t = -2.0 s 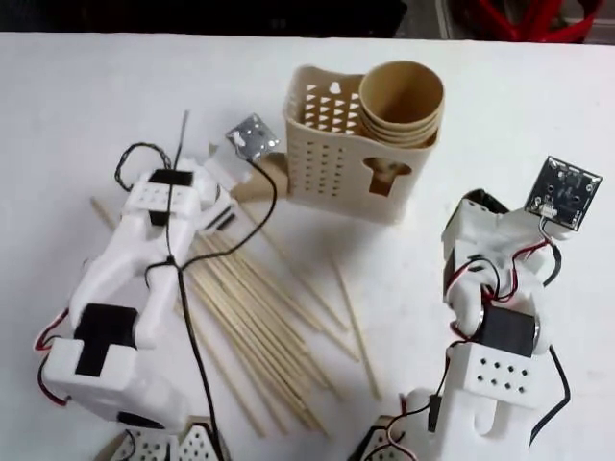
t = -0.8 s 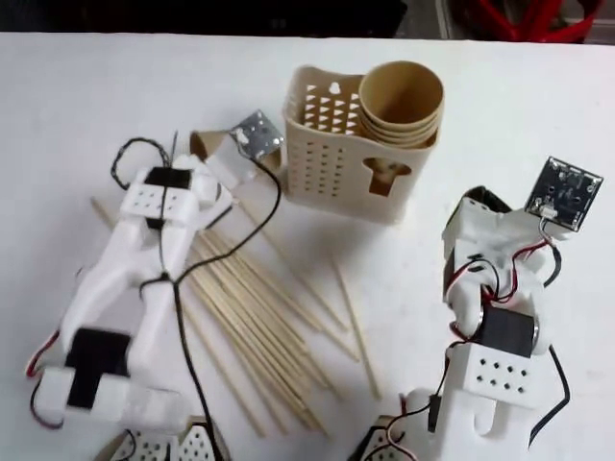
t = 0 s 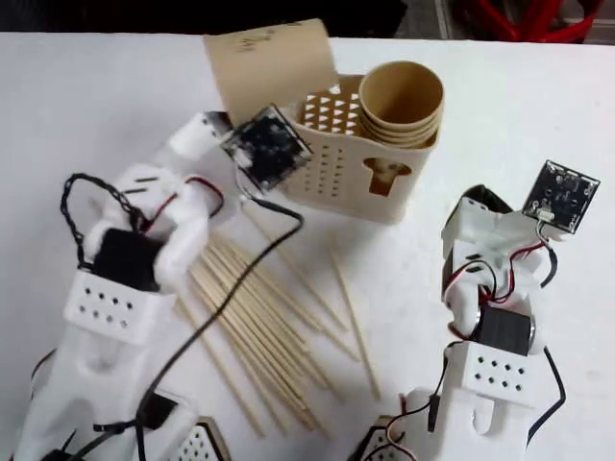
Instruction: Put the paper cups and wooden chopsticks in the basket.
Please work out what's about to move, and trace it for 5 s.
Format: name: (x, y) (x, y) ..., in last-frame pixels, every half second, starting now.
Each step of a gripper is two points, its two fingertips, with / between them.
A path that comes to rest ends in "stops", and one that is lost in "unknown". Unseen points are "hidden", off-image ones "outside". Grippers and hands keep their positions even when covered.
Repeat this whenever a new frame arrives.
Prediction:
brown paper cup: (271, 71) (334, 74) (338, 65) (331, 79) (324, 92) (313, 61) (338, 55) (368, 68) (369, 67) (376, 70) (385, 82)
left gripper: (235, 110)/(247, 117) (295, 109)/(306, 119) (311, 84)/(322, 94) (320, 91)/(330, 101) (329, 98)/(338, 108) (326, 73)/(336, 83) (354, 72)/(364, 83) (380, 88)/(391, 99) (381, 77)/(390, 87) (388, 69)/(399, 80) (397, 74)/(407, 85)

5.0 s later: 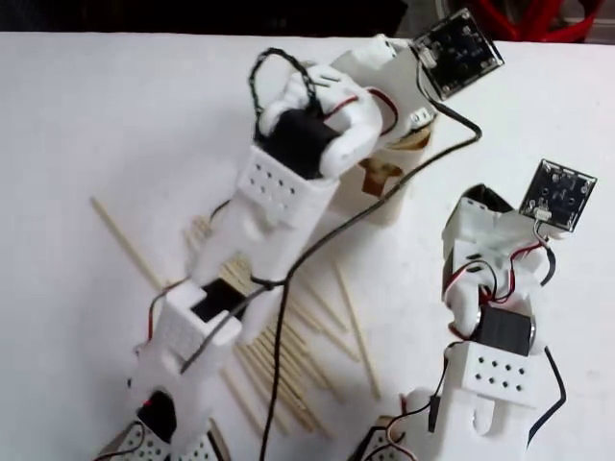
brown paper cup: (385, 82) (385, 95) (391, 100) (392, 104) (391, 103) (390, 103) (393, 111) (390, 113) (395, 104) stops
left gripper: (397, 74)/(407, 85) (392, 90)/(403, 101) (392, 97)/(410, 120) (391, 101)/(410, 125) (389, 98)/(407, 120) (388, 95)/(404, 114) (387, 107)/(398, 120) (381, 104)/(393, 117) (316, 76)/(338, 95) (160, 73)/(199, 95) (85, 132)/(121, 139)
right gripper: (477, 185)/(484, 184) (477, 185)/(484, 184) (477, 185)/(484, 184) (477, 185)/(484, 184) (477, 185)/(484, 184) (477, 185)/(484, 184) (477, 185)/(484, 184) (477, 185)/(484, 184) (476, 185)/(485, 185) (470, 185)/(482, 188) (448, 190)/(459, 191)

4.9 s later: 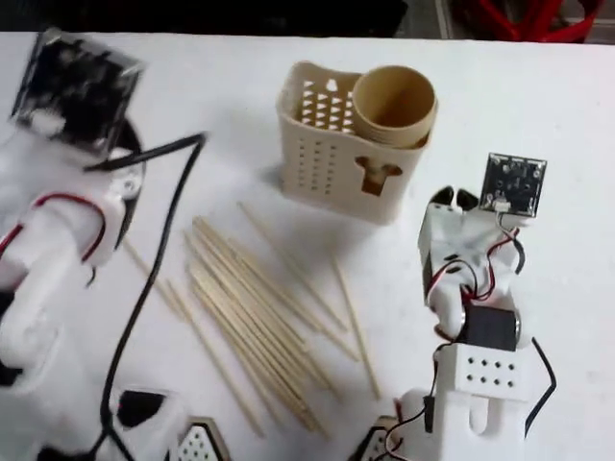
wooden chopstick: (259, 275) (259, 275) (259, 275) (259, 275) (259, 275) (258, 277) (261, 226) (265, 161) (269, 96) (304, 74) (324, 59)
wooden chopstick: (288, 333) (288, 333) (288, 333) (288, 333) (288, 333) (297, 320) (295, 273) (290, 218) (285, 163) (310, 126) (325, 99)
wooden chopstick: (293, 301) (293, 301) (293, 301) hidden (293, 301) (300, 308) (303, 312) (305, 315) stops
left gripper: (88, 117)/(128, 125) (69, 191)/(92, 195) (87, 243)/(107, 242) (94, 263)/(112, 260) stops
right gripper: (450, 187)/(461, 189) (440, 199)/(452, 200) (329, 249)/(345, 237) (254, 277)/(274, 256) (243, 285)/(265, 261) (248, 279)/(259, 268) (255, 234)/(266, 228) (264, 181)/(275, 175) (272, 127)/(285, 123) (300, 68)/(314, 69) (319, 31)/(341, 34)

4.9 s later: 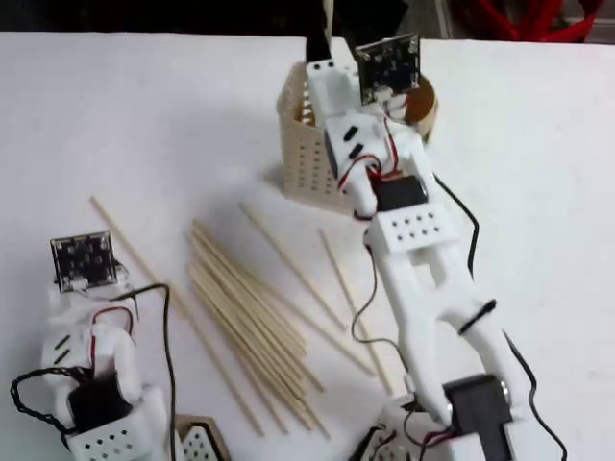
wooden chopstick: (329, 58) (308, 66) (302, 75) (300, 85) (299, 91) (299, 91) (299, 91) (299, 91) (299, 91) hidden (299, 91)
wooden chopstick: (327, 99) (319, 98) (315, 97) (313, 95) (311, 94) (311, 94) (311, 94) (311, 94) (311, 94) hidden (311, 94)
wooden chopstick: (307, 319) (307, 319) (307, 319) (307, 319) (305, 319) (300, 318) (298, 307) (287, 269) (286, 192) (312, 110) (320, 95)
wooden chopstick: (249, 286) (249, 286) (249, 286) (249, 286) (250, 283) (254, 276) (256, 263) (251, 216) (259, 124) (306, 48) (319, 55)
wooden chopstick: (268, 327) (268, 327) (268, 327) (268, 327) (274, 324) (287, 318) (287, 320) (283, 324) stops
right gripper: (318, 28)/(339, 33) (324, 43)/(348, 40) (296, 130)/(323, 117) (259, 234)/(289, 212) (240, 293)/(267, 270) (249, 283)/(260, 272) (253, 274)/(264, 263) (254, 241)/(267, 232) (262, 147)/(277, 142) (296, 37)/(314, 38) (309, 39)/(329, 38)

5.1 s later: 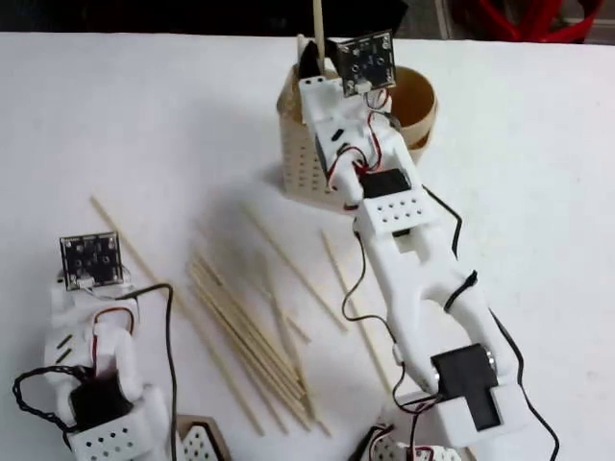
wooden chopstick: (320, 58) (307, 90) stops
wooden chopstick: (138, 259) (138, 259) (138, 259) (138, 259) (138, 259) (138, 259) (138, 259) (143, 249) (149, 235) stops
wooden chopstick: (215, 357) (215, 357) (215, 357) (215, 357) (215, 357) (215, 357) (210, 359) (192, 359) (171, 358) stops
left gripper: (95, 263)/(113, 262) (95, 263)/(113, 262) (97, 261)/(124, 265) (98, 258)/(134, 267) (105, 261)/(150, 273) (120, 273)/(173, 282) (127, 277)/(169, 284) (135, 255)/(163, 259) (143, 226)/(156, 227) (131, 215)/(157, 216) (120, 205)/(158, 206)
right gripper: (310, 41)/(331, 40) (317, 59)/(333, 56) (317, 124)/(333, 120) (318, 189)/(333, 185) (322, 226)/(336, 223) (331, 223)/(345, 220) stops

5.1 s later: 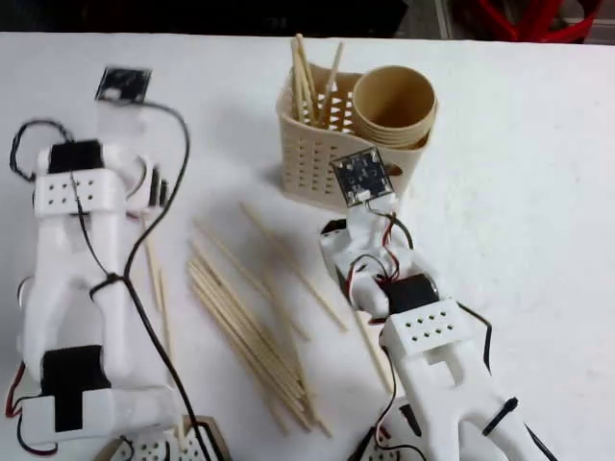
wooden chopstick: (328, 92) (328, 92) (328, 92) (328, 92) (328, 92) (328, 92) (328, 92) (328, 92) (335, 95) (342, 102) (341, 113)
wooden chopstick: (148, 235) (149, 233) (150, 230) (151, 184) (160, 109) (210, 62) (258, 61) (293, 69) (309, 83) (311, 93) (311, 93)
left gripper: (117, 203)/(159, 204) (131, 206)/(158, 207) (145, 209)/(158, 211) (146, 155)/(159, 157) (154, 100)/(168, 101) (206, 53)/(223, 57) (252, 38)/(272, 40) (281, 36)/(304, 33) (257, 60)/(286, 60) (213, 124)/(249, 132) (191, 223)/(230, 237)
right gripper: (331, 223)/(345, 220) (331, 222)/(345, 219) (331, 222)/(345, 219) (331, 221)/(345, 218) (337, 216)/(351, 213) (347, 210)/(361, 207) stops

